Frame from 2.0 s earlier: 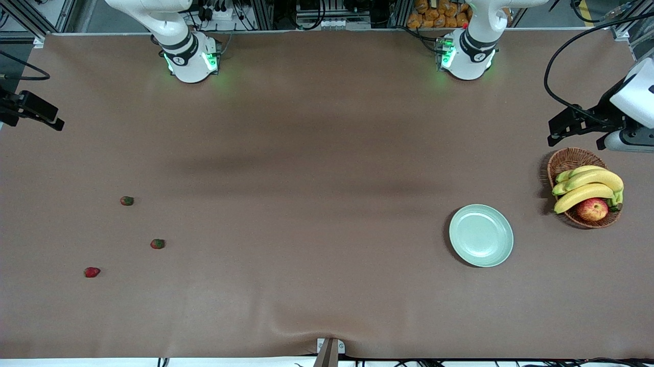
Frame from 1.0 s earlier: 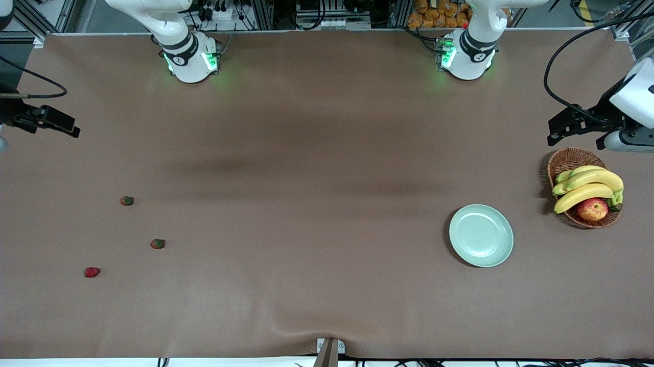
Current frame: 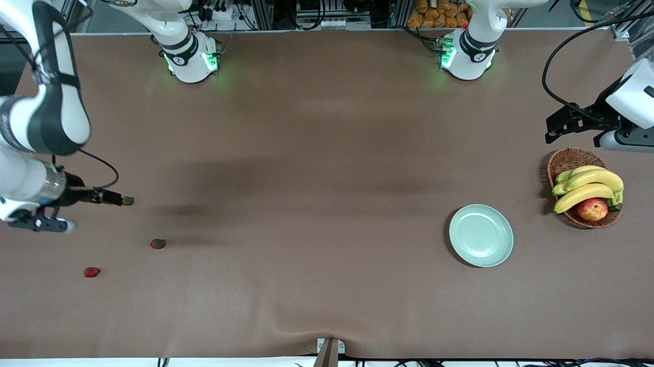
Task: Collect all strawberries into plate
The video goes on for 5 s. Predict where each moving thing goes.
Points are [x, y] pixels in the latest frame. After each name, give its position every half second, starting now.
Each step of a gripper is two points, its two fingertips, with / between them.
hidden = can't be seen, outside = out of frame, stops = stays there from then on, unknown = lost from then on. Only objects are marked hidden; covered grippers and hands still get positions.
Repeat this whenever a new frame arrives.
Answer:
robot's right gripper: [88, 198]/[119, 201] [124, 232]/[154, 230] [129, 243]/[158, 238] [136, 245]/[164, 242] [141, 244]/[167, 243] [142, 244]/[168, 243] [145, 243]/[168, 243] [146, 246]/[157, 247] [165, 247]/[175, 246] [224, 239]/[235, 240] [295, 215]/[306, 217]

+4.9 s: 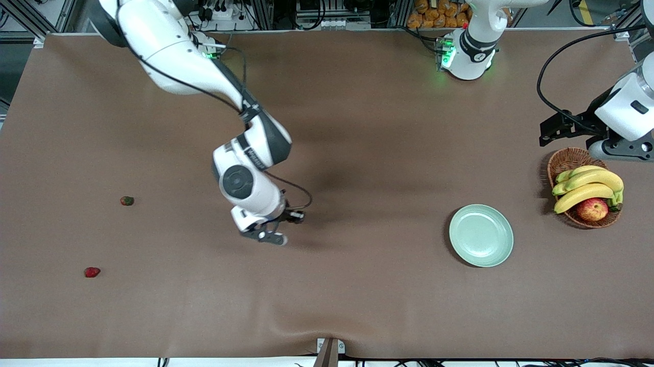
robot's left gripper: [542, 143]/[585, 146] [541, 144]/[583, 147] [532, 149]/[573, 152] [501, 153]/[539, 159] [459, 160]/[496, 167] [427, 170]/[461, 177] [381, 177]/[414, 181] [355, 187]/[386, 189] [328, 196]/[356, 199] [319, 197]/[345, 201] [322, 199]/[347, 203]
robot's right gripper: [285, 218]/[296, 221] [324, 202]/[334, 205] [320, 198]/[340, 205] [282, 212]/[307, 222] [198, 216]/[224, 227] [130, 206]/[155, 216] [109, 200]/[133, 208] [111, 198]/[136, 202] stops

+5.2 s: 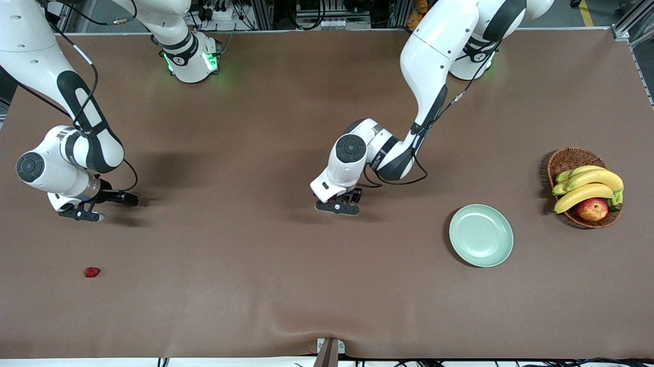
robot's left gripper: [322, 198]/[345, 202] [324, 198]/[343, 201] [326, 198]/[341, 201] [330, 204]/[341, 206] [368, 218]/[379, 220] [423, 214]/[435, 217] [476, 222]/[488, 226] [469, 229]/[480, 233] [462, 230]/[487, 239] [454, 231]/[482, 242] [421, 227]/[448, 236]
robot's right gripper: [111, 198]/[135, 202] [119, 201]/[130, 203] [118, 204]/[128, 205] [114, 209]/[124, 209] [143, 218]/[154, 218] [200, 230]/[211, 230] [270, 225]/[280, 228] [320, 223]/[330, 226] [361, 210]/[370, 213] [361, 207]/[373, 210] [345, 217]/[368, 226]

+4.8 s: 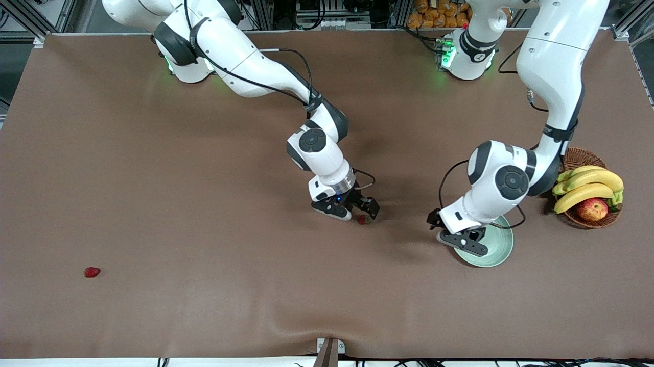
robot's left gripper: [432, 228]/[459, 239] [389, 223]/[417, 230] [361, 218]/[387, 224] [354, 221]/[377, 226] [357, 225]/[370, 228] [357, 224]/[367, 227] [375, 236]/[384, 238] [422, 241]/[432, 245] [479, 249]/[489, 254] [473, 242]/[491, 252] [455, 241]/[482, 254]
robot's right gripper: [352, 210]/[374, 217] [301, 241]/[325, 252] [208, 255]/[233, 266] [120, 259]/[148, 263] [73, 268]/[104, 262] [74, 273]/[105, 267] [74, 272]/[104, 268] [74, 275]/[104, 274] [72, 275]/[101, 274] [80, 274]/[103, 274] [87, 273]/[103, 273]

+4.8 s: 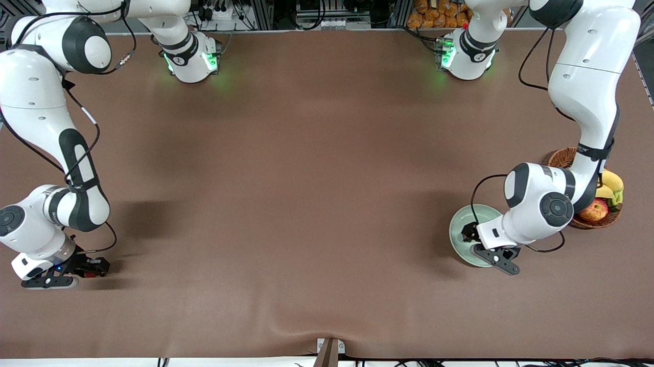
bright red strawberry: [92, 272] [92, 271] [92, 269] [128, 269] [208, 263] [278, 247] [324, 235] stops
robot's left gripper: [466, 240]/[492, 255] [449, 240]/[475, 253] [437, 241]/[465, 251] [427, 239]/[454, 247] [427, 239]/[455, 248] [423, 238]/[451, 247] [411, 236]/[439, 242] [390, 229]/[418, 234] [352, 215]/[380, 220] [329, 219]/[356, 224] [316, 221]/[343, 227]
robot's right gripper: [84, 275]/[103, 274] [89, 268]/[102, 268] [88, 268]/[101, 268] [125, 269]/[136, 267] [209, 263]/[219, 262] [275, 246]/[286, 246] [315, 235]/[326, 236] [296, 244]/[321, 246] [221, 261]/[251, 265] [149, 246]/[183, 247] [89, 186]/[128, 186]

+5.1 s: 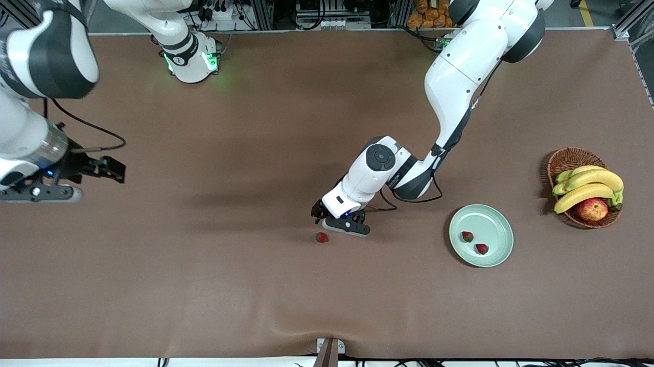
bright red strawberry: [322, 238] [322, 238] [322, 238] [322, 238] [322, 238] [322, 238] [322, 240] [326, 241] [342, 242] hidden hidden
robot's left gripper: [316, 222]/[343, 228] [311, 224]/[337, 232] [310, 229]/[334, 236] [310, 230]/[330, 237] [314, 237]/[331, 243] [312, 236]/[329, 242] [316, 239]/[326, 243] [317, 241]/[328, 245] [334, 241]/[345, 243] [373, 246]/[384, 250] [421, 234]/[433, 237]
robot's right gripper: [83, 181]/[122, 180] [47, 140]/[88, 139] [30, 124]/[72, 122] [29, 122]/[71, 121] [29, 121]/[71, 120] [23, 124]/[66, 124] [24, 124]/[66, 125] [19, 123]/[61, 125] stops

